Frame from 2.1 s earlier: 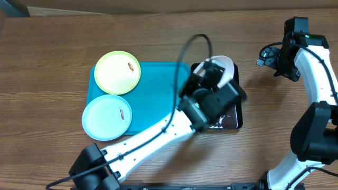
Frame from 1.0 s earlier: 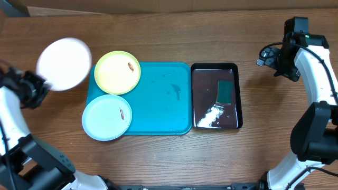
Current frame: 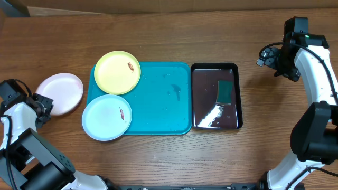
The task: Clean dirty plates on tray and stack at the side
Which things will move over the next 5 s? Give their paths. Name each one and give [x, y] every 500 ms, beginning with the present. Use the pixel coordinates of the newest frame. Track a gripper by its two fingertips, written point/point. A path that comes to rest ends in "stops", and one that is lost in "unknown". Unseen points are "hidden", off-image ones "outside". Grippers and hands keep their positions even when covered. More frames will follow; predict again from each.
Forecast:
yellow plate: [117, 72] [117, 72] [117, 72] [117, 72] [119, 72] [127, 73] [144, 81] [164, 93] [163, 96] [161, 93] [161, 91]
robot's left gripper: [46, 113]/[49, 107] [61, 85]/[71, 74] [83, 77]/[95, 69] [93, 81]/[99, 77] [98, 81]/[100, 79] [106, 81]/[106, 81] [123, 89]/[124, 89] [143, 98]/[143, 98] [140, 101]/[140, 101] [139, 97]/[139, 97] [139, 96]/[139, 96]
robot's right gripper: [262, 64]/[286, 75] [262, 64]/[286, 75] [262, 64]/[286, 75] [262, 64]/[286, 75] [262, 64]/[286, 75] [262, 64]/[286, 75] [262, 64]/[286, 75] [262, 64]/[286, 75] [262, 64]/[286, 75] [262, 64]/[286, 75] [251, 68]/[272, 79]

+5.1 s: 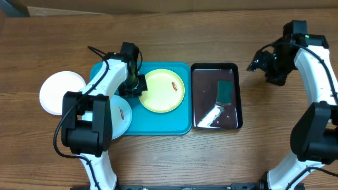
green sponge: [224, 92] [224, 92] [224, 92] [224, 92] [224, 93] [224, 93] [224, 94] [224, 94] [223, 91] [223, 86] [223, 85]
robot's right gripper: [246, 71]/[264, 81] [216, 87]/[236, 89] [215, 90]/[233, 92] [217, 94]/[232, 95] [219, 94]/[230, 95] [219, 94]/[231, 96] [219, 95]/[230, 96] [219, 94]/[230, 96] [224, 96]/[225, 96] [224, 85]/[224, 85] [227, 88]/[227, 88]

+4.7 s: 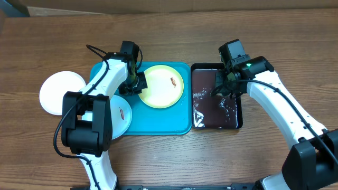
green sponge: [222, 84] [223, 86] [225, 76] [231, 60] [236, 57] [236, 59] [235, 60] [231, 66] [225, 74] [217, 78] [204, 67]
robot's right gripper: [225, 86]/[226, 86] [227, 89]/[227, 89] [224, 84]/[224, 84] [238, 60]/[238, 60] [237, 64]/[237, 64] [238, 67]/[238, 67] [237, 67]/[239, 67] [235, 68]/[235, 68] [233, 81]/[233, 81] [221, 82]/[221, 82] [217, 65]/[217, 65]

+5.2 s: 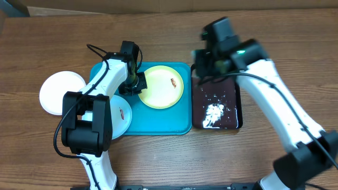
green sponge: [199, 63] [188, 71] [177, 80] [172, 84] [172, 85] [170, 84] [160, 91] [187, 72] [223, 83] [224, 88] [224, 91]
robot's right gripper: [200, 67]/[200, 67] [178, 75]/[178, 75] [176, 79]/[176, 79] [176, 84]/[178, 83] [175, 84]/[176, 84] [172, 84]/[173, 83] [159, 95]/[160, 95] [191, 75]/[191, 75] [223, 84]/[224, 84] [221, 88]/[235, 88] [253, 68]/[279, 76]

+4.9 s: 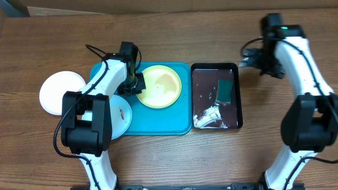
yellow plate: [158, 87] [158, 88] [164, 85] [179, 79] [197, 73] [215, 72] [223, 72] [185, 62] [93, 67] [65, 85] [57, 103]
robot's left gripper: [135, 93]/[138, 92] [137, 92]/[138, 92] [132, 78]/[132, 78] [143, 67]/[143, 67] [179, 68]/[179, 68] [200, 72]/[200, 72] [206, 70]/[206, 70] [164, 62]/[164, 62] [67, 78]/[67, 78] [36, 117]/[36, 117] [38, 123]/[48, 101]
robot's right gripper: [246, 68]/[272, 75] [264, 64]/[289, 74] stops

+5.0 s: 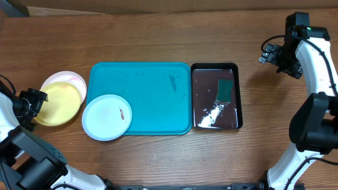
yellow plate: [57, 103] [57, 104] [56, 105] [56, 107] [56, 107] [56, 105] [57, 103] [58, 100] [62, 94] stops
robot's left gripper: [37, 124]/[47, 101] [79, 100]/[95, 84] [84, 96]/[90, 90] [71, 96]/[71, 96] [69, 94]/[69, 94] [71, 89]/[71, 89] [73, 93]/[73, 93] [76, 87]/[76, 87] [79, 84]/[86, 78] [72, 81]/[90, 64] [72, 81]/[90, 64]

